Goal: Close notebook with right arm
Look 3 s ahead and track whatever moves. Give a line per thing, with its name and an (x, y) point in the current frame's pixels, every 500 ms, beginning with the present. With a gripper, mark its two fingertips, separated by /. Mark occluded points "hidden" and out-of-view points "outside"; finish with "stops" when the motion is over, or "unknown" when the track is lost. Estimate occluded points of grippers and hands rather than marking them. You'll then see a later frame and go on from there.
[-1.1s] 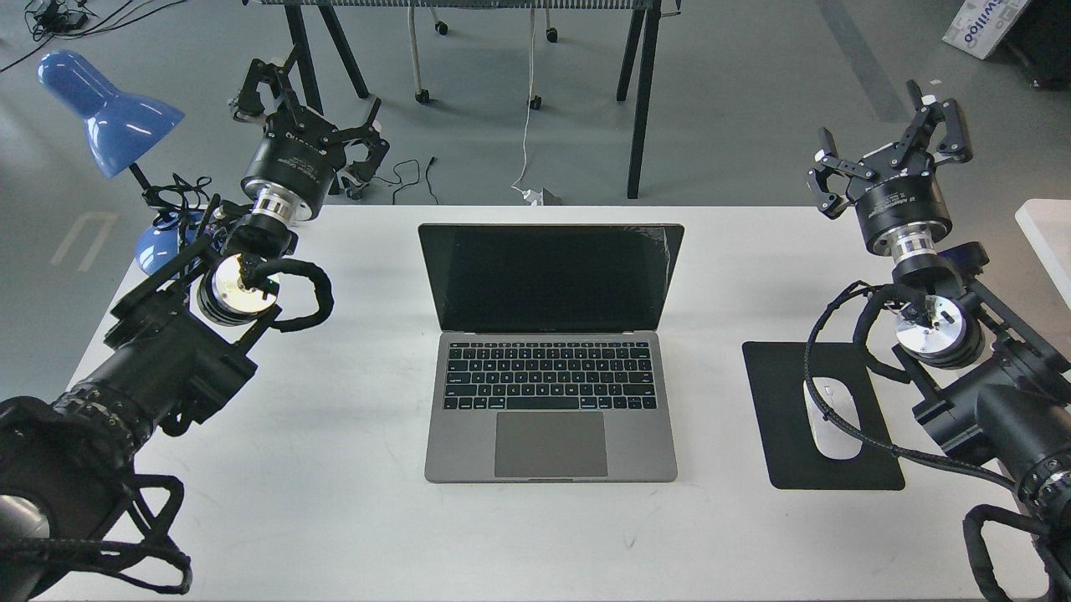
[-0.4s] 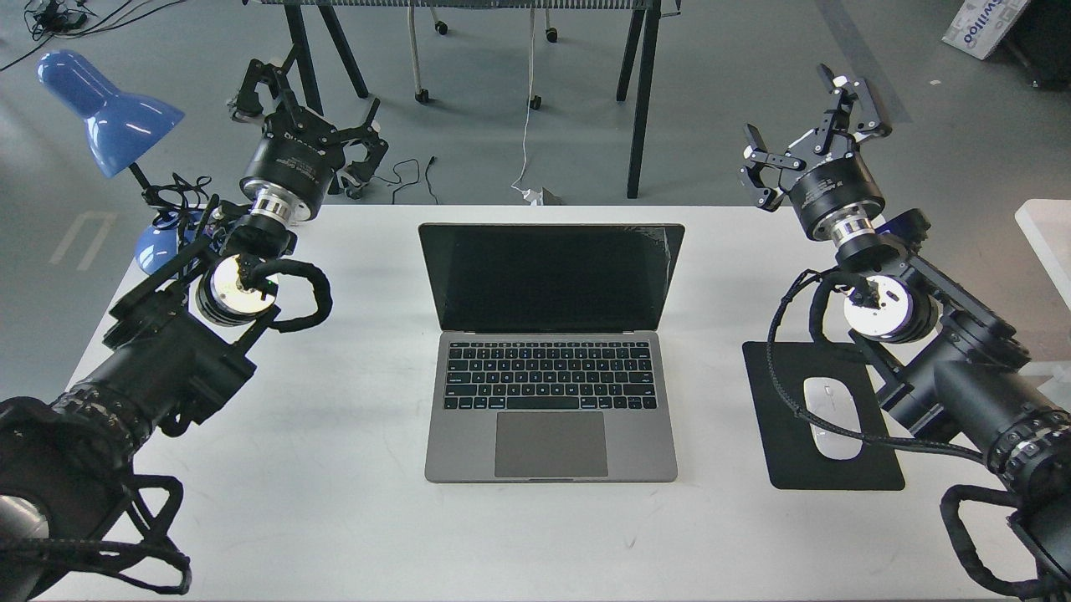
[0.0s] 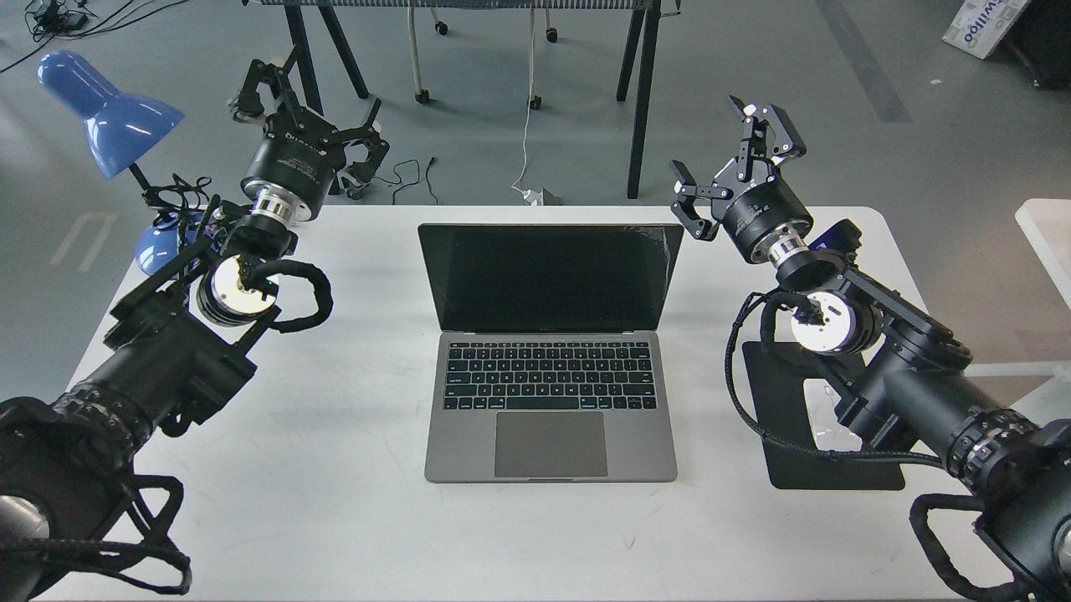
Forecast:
grey laptop: (551, 353) (551, 374) (551, 394) (551, 405) stops
robot's right gripper: (733, 98)/(679, 157) (696, 152)/(652, 212) (664, 208)/(636, 269) (633, 268)/(625, 328) (616, 313)/(619, 369) (615, 333)/(623, 388) (685, 197)/(664, 258)

